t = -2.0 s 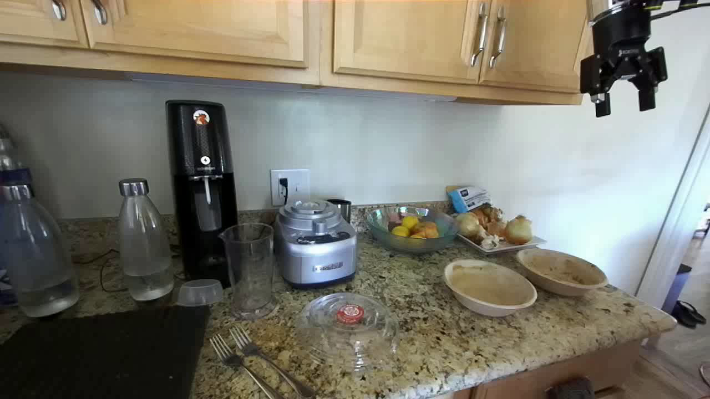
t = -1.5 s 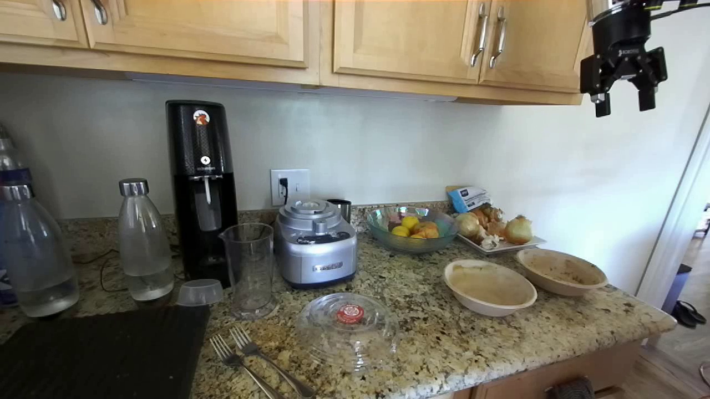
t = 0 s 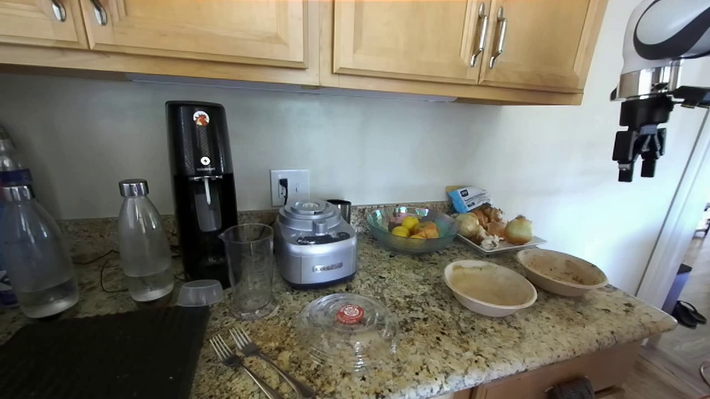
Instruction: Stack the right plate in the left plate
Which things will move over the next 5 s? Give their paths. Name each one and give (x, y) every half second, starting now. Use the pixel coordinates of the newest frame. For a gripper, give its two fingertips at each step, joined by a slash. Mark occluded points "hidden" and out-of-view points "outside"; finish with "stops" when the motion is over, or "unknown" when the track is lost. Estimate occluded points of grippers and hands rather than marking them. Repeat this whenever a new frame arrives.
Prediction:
gripper: (645, 176)/(625, 181) (644, 176)/(624, 181) (638, 182)/(622, 186) (624, 216)/(613, 216) (614, 235)/(605, 236) (611, 236)/(602, 237) (602, 246)/(595, 248) (595, 252)/(588, 253) (585, 258)/(579, 259) (580, 261)/(577, 262) (579, 263)/(578, 263)

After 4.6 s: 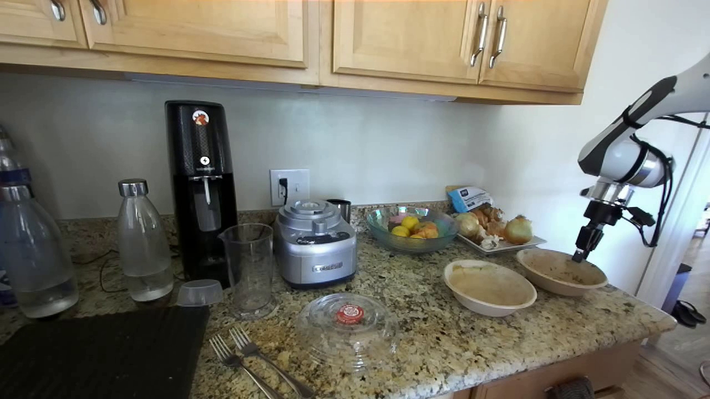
beige paper plate with food scraps: (561, 272) (566, 273) (571, 274) (589, 272) (578, 250) (550, 227) (530, 245) (518, 264) (508, 267) (498, 269) (491, 272)
gripper: (581, 262)/(577, 262) (578, 263)/(578, 263) (580, 260)/(579, 260) (600, 254)/(600, 253) (605, 237)/(605, 236) (573, 219)/(573, 218) (555, 235)/(554, 234) (543, 252)/(542, 251) (533, 254)/(532, 253) (524, 256)/(523, 255) (517, 256)/(516, 255)

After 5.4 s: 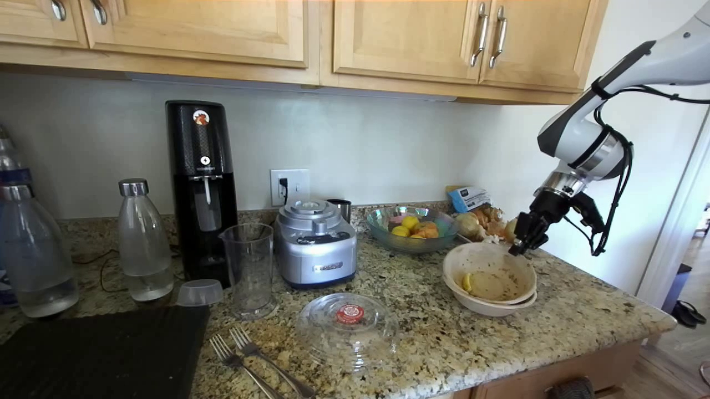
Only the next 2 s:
gripper: (516, 259)/(513, 256) (521, 262)/(512, 252) (522, 261)/(513, 252) (534, 252)/(525, 247) (551, 236)/(536, 234)

